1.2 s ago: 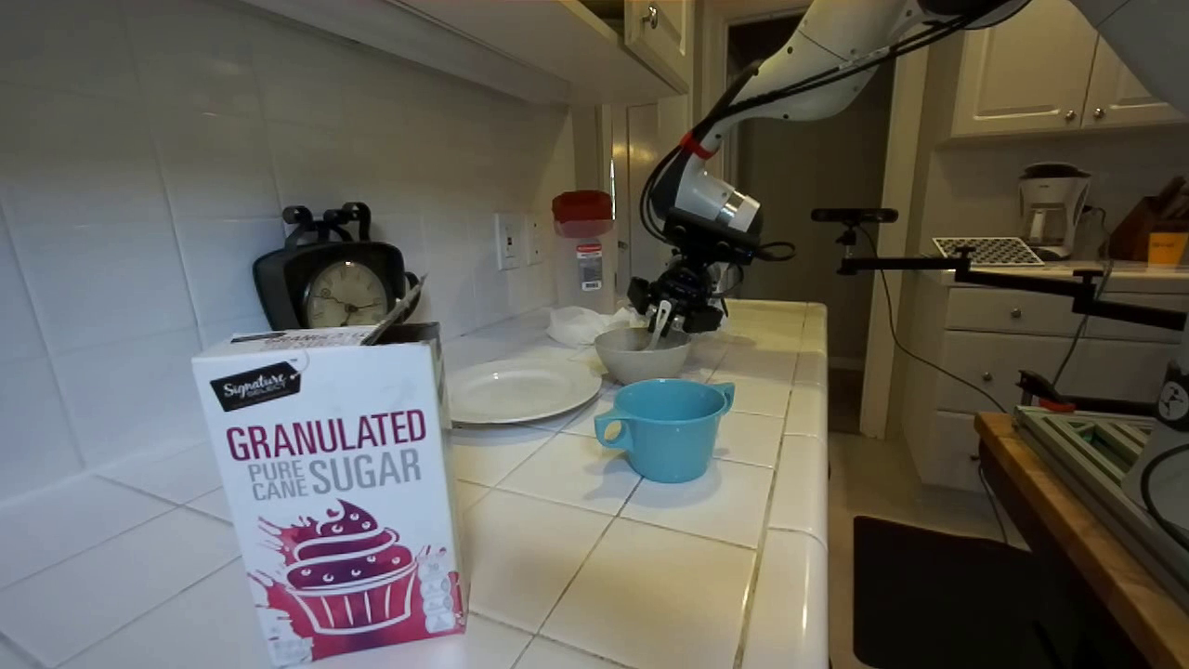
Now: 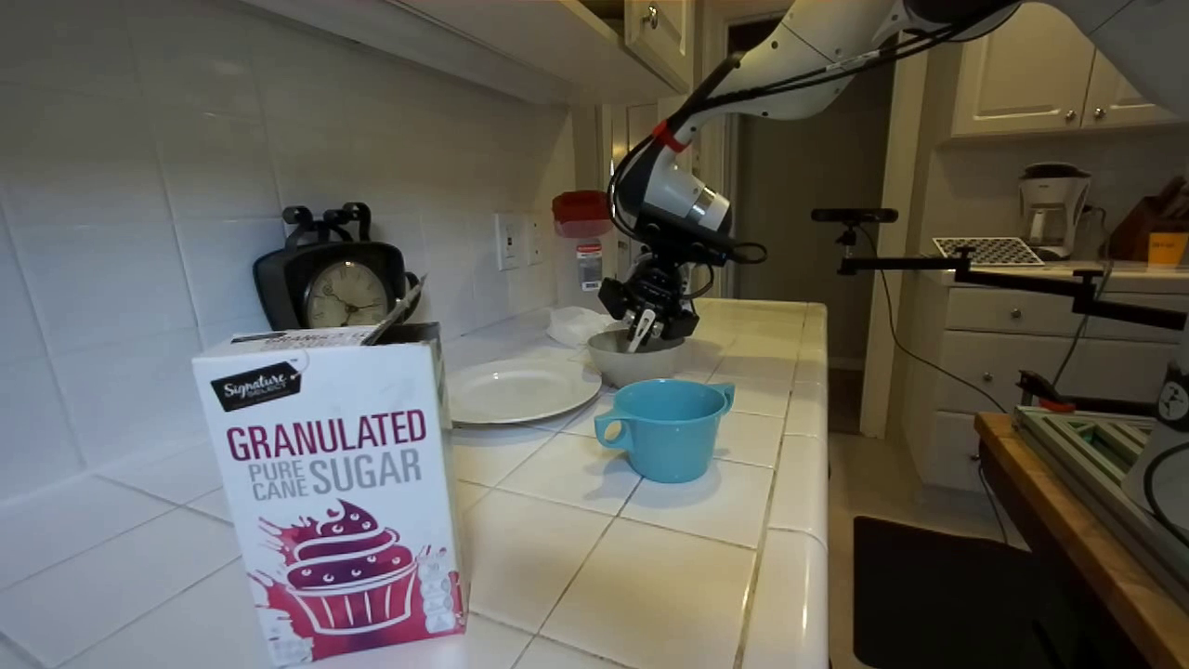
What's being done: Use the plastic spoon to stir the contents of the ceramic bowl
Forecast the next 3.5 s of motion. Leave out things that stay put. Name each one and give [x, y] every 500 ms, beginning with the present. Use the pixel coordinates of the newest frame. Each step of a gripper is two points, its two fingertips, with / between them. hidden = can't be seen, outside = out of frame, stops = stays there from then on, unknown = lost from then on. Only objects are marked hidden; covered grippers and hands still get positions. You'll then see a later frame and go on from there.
white plastic spoon: [633, 344] [660, 346] [658, 342] [653, 334] [659, 345] stops
gripper: [646, 343]/[638, 339] [672, 348]/[663, 345] [673, 340]/[664, 337] [666, 327]/[658, 324] [671, 345]/[662, 342] [697, 347]/[662, 335] [734, 302]/[674, 281] [747, 320]/[699, 315]

